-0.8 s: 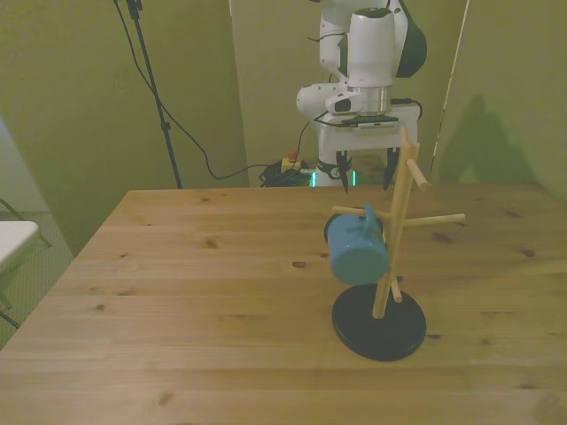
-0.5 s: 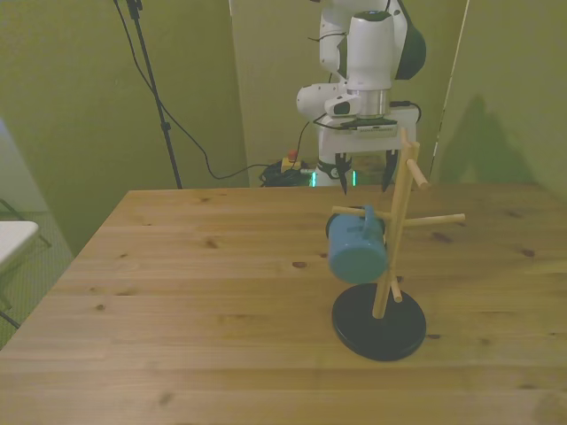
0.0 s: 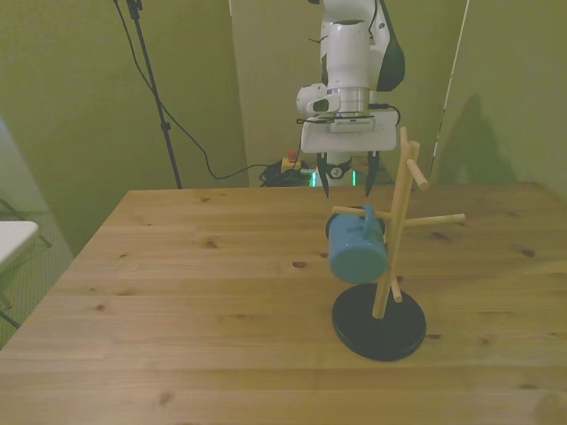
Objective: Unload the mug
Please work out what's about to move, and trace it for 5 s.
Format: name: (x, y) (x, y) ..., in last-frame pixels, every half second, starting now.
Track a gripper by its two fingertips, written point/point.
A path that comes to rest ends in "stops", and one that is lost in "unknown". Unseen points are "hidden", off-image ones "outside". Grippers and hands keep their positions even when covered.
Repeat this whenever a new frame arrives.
blue mug: (357, 245) (357, 246) (357, 247) (357, 246) (357, 246) (357, 245) (357, 245) (357, 245) (357, 241) (357, 231) (355, 213)
gripper: (331, 194)/(367, 192) (321, 200)/(362, 199) (308, 207)/(353, 208) (302, 209)/(350, 211) (305, 228)/(356, 231) (294, 238)/(349, 242) (299, 242)/(354, 246) (312, 243)/(345, 245) (328, 244)/(338, 245) (332, 240)/(332, 240) (330, 221)/(330, 221)

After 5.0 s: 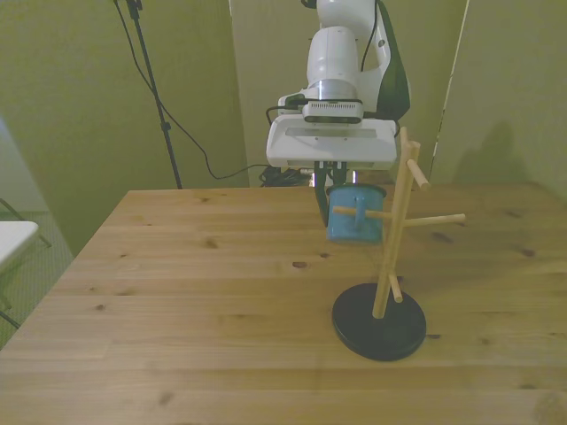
blue mug: (355, 213) (335, 202) (345, 197) (356, 191) (351, 210) (347, 224) (345, 228) stops
gripper: (330, 221)/(330, 221) (307, 208)/(307, 208) (301, 212)/(301, 212) (339, 196)/(339, 196) (332, 218)/(332, 218) (329, 229)/(329, 229) (328, 232)/(328, 232) (326, 232)/(326, 232) (318, 233)/(334, 232) (313, 223)/(344, 221) (319, 197)/(358, 194)

